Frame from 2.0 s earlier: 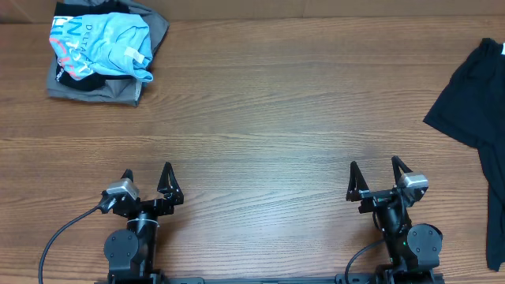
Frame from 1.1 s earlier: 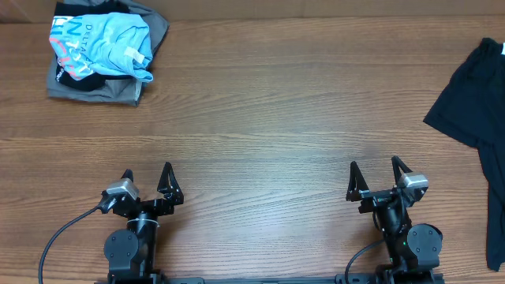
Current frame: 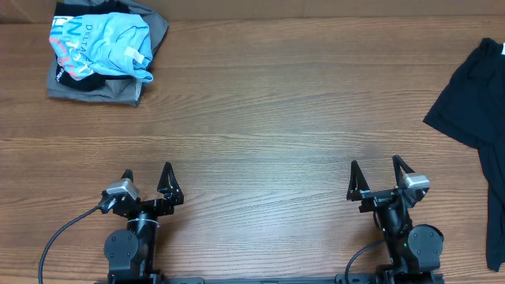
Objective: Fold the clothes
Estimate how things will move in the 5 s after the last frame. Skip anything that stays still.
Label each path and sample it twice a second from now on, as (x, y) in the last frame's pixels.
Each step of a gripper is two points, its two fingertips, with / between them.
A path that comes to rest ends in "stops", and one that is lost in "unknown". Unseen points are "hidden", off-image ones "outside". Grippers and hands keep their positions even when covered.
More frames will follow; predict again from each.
robot's right gripper: (354, 163)/(393, 157) (320, 193)/(344, 170) (348, 165)/(381, 145) (410, 80)/(452, 94) (442, 93)/(474, 109) (446, 101)/(470, 115) (444, 105)/(465, 118) (444, 107)/(463, 118) (441, 108)/(461, 119) (440, 110)/(459, 121) (441, 112)/(457, 121)

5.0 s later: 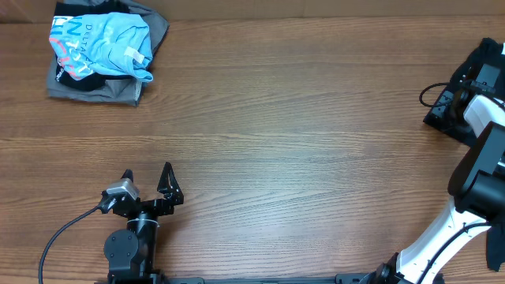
robot's right gripper: (441, 112)/(457, 121) (445, 114)/(454, 119) (442, 112)/(457, 121) (443, 108)/(457, 116) (439, 109)/(453, 115) (440, 109)/(454, 116) (441, 108)/(454, 114) (441, 111)/(451, 116) (442, 113)/(448, 116) (445, 115)/(445, 115) (456, 64)/(456, 65)

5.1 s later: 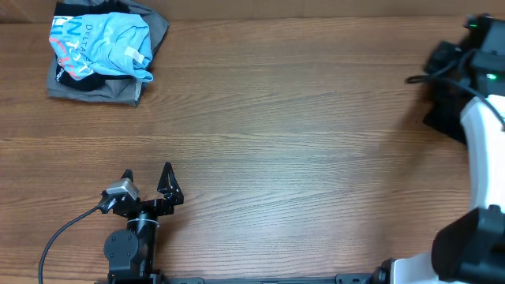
black T-shirt: (477, 118) (374, 122) (309, 130) (290, 133) stops
robot's left gripper: (132, 171)/(168, 164) (132, 171)/(168, 164) (132, 171)/(168, 164) (132, 171)/(168, 164) (133, 171)/(169, 164) (161, 162)/(194, 168) (167, 158)/(200, 151) (165, 186)/(196, 168) (169, 166)/(207, 159) (177, 176)/(207, 169) (192, 173)/(201, 171)
robot's right gripper: (433, 57)/(433, 57) (257, 74)/(257, 74) (195, 123)/(215, 122) (311, 102)/(347, 116) (333, 125)/(373, 141) (331, 131)/(369, 146) (330, 135)/(368, 151) (330, 132)/(368, 148) (331, 135)/(369, 151) (331, 136)/(369, 152) (340, 148)/(380, 164)

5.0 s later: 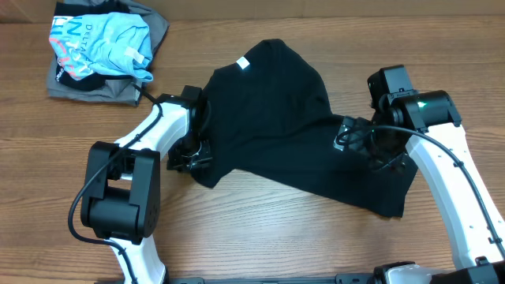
black T-shirt: (290, 133) (290, 133) (290, 133) (290, 133) (290, 133) (288, 133) (279, 136) (275, 163) (285, 179) (306, 151) (289, 147)
robot's left gripper: (191, 173)/(203, 170) (195, 173)/(195, 173) (195, 173)/(195, 173) (195, 173)/(195, 173) (195, 173)/(195, 173) (193, 180)/(193, 180) (183, 172)/(184, 172) (156, 155)/(156, 155) (101, 154)/(101, 154) (161, 31)/(161, 31) (161, 55)/(198, 51)
robot's right gripper: (338, 147)/(378, 163) (370, 159)/(406, 182) (362, 159)/(390, 178) (361, 166)/(386, 183) (369, 173)/(379, 180) (378, 179)/(378, 179) (398, 171)/(398, 171) (451, 153)/(451, 153) outside (480, 41)/(480, 41) (431, 30)/(464, 59)

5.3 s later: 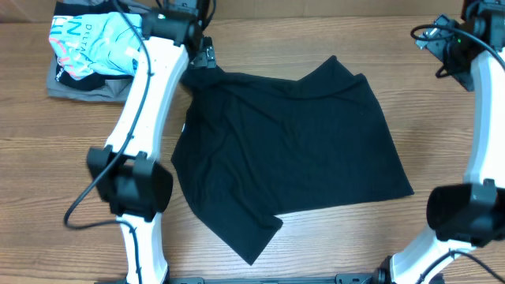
robot's left gripper: (158, 65)/(200, 62) (210, 128)/(210, 128) (221, 175)/(221, 175) (209, 202)/(210, 202) (206, 212)/(206, 212) (188, 219)/(189, 219) (176, 189)/(185, 186) (207, 199)/(249, 202) (236, 229)/(272, 240) (242, 229)/(273, 234) (249, 233)/(256, 234)
robot's right gripper: (427, 49)/(462, 78) (417, 106)/(424, 111) (390, 141)/(396, 144) (378, 152)/(380, 154) (376, 165)/(378, 167) (390, 168)/(390, 169) (412, 157)/(415, 161) (411, 130)/(438, 164) (408, 133)/(435, 166) (413, 131)/(440, 164) (406, 144)/(432, 175)

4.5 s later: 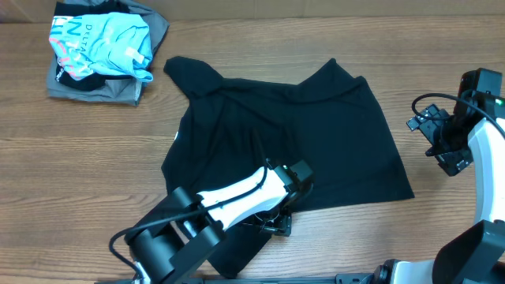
black T-shirt: (275, 154) (275, 154) (275, 154) (275, 155) (275, 156) (275, 157) (278, 171) (278, 163) (279, 153) (279, 148) (279, 148)
robot's left gripper: (242, 229)/(273, 234) (249, 233)/(256, 234) (249, 235)/(252, 235) (249, 235)/(251, 235) (247, 237)/(247, 237) (247, 250)/(247, 251) (239, 267)/(239, 267) (227, 238)/(227, 238) (231, 181)/(231, 181) (202, 153)/(240, 162) (210, 177)/(247, 189)
robot's right gripper: (413, 131)/(440, 164) (406, 144)/(432, 175) (390, 174)/(410, 200) (381, 186)/(397, 210) (389, 198)/(389, 198) (395, 203)/(395, 203) (408, 200)/(408, 200) (413, 185)/(413, 185) (411, 175)/(411, 175) (393, 148)/(407, 173) (382, 146)/(406, 176)

